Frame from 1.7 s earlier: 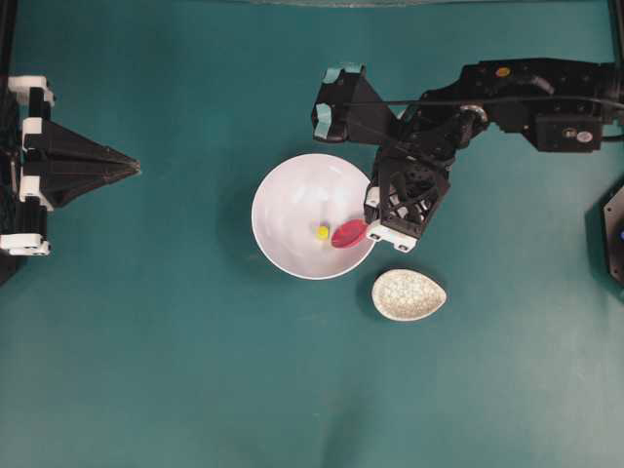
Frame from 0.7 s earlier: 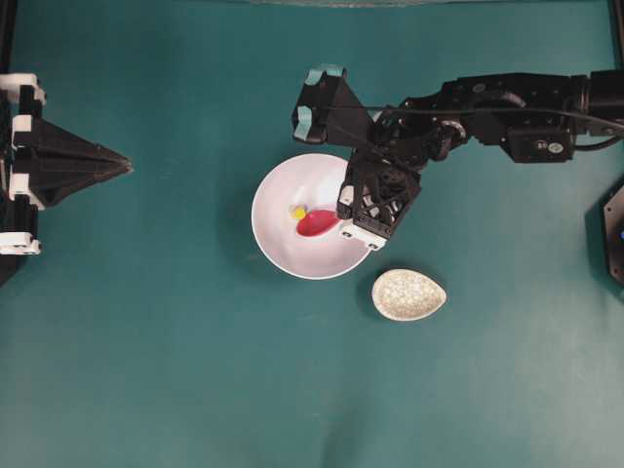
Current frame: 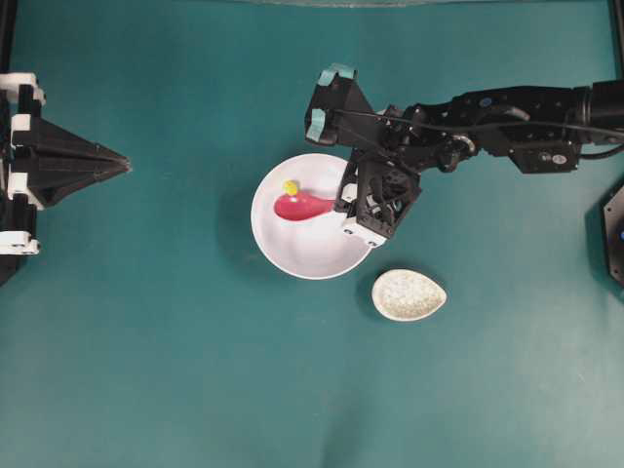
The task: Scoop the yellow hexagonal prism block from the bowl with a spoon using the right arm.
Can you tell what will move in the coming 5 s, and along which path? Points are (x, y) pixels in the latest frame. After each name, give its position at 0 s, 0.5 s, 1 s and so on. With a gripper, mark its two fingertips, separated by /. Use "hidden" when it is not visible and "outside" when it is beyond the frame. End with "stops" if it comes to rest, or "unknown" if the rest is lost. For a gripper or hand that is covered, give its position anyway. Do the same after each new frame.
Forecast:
red spoon: (319, 206) (326, 202) (333, 198) (360, 200) (410, 234) (442, 275) (439, 290) (436, 292) stops
yellow hexagonal block: (290, 187) (304, 211) (318, 235) (318, 229) (313, 219) stops
robot's right gripper: (335, 212)/(343, 183) (335, 209)/(343, 179) (344, 206)/(351, 176) (373, 199)/(380, 166) (437, 236)/(441, 203) (466, 280)/(469, 248) (460, 297)/(463, 265) (460, 305)/(463, 271) (459, 306)/(461, 254) (469, 297)/(461, 242) (473, 308)/(462, 253)

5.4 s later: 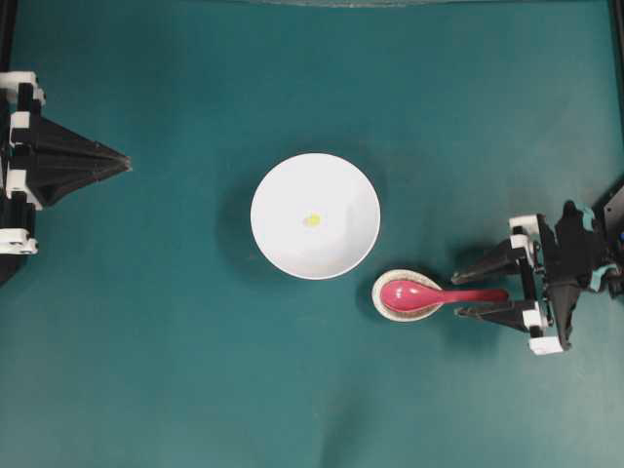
red spoon: (433, 295) (433, 295) (433, 295) (433, 295) (433, 295) (433, 295) (433, 295) (434, 294) (434, 281) (418, 251) (401, 220)
robot's right gripper: (469, 320)/(461, 266) (465, 322)/(459, 267) (459, 320)/(456, 268) (457, 321)/(455, 269) (457, 318)/(455, 271) (457, 318)/(454, 271) (457, 317)/(455, 271) (456, 311)/(455, 277) (464, 296)/(462, 260) (450, 253)/(451, 216) (426, 221)/(429, 186)

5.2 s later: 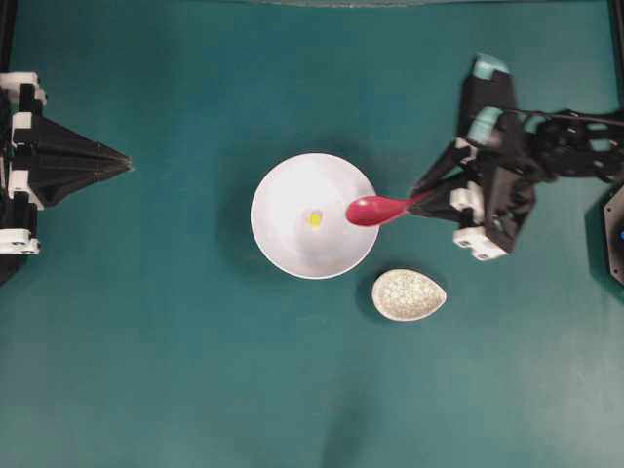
red spoon: (394, 207) (358, 211) (354, 214) (346, 214) (325, 208) (308, 198) (317, 196) (330, 199) (343, 197) (346, 192) (349, 188)
yellow hexagonal block: (313, 219) (315, 219) (312, 218) (306, 217) (288, 211) (276, 201) (283, 198) (295, 200) (306, 195) (308, 190) (311, 186)
robot's right gripper: (413, 218)/(417, 184) (373, 223)/(376, 189) (371, 229)/(374, 197) (362, 226)/(366, 194) (339, 215)/(344, 183) (319, 203)/(325, 170) (329, 204)/(336, 172) (345, 211)/(352, 179) (360, 213)/(367, 178) (363, 208)/(370, 173) (372, 205)/(379, 169)

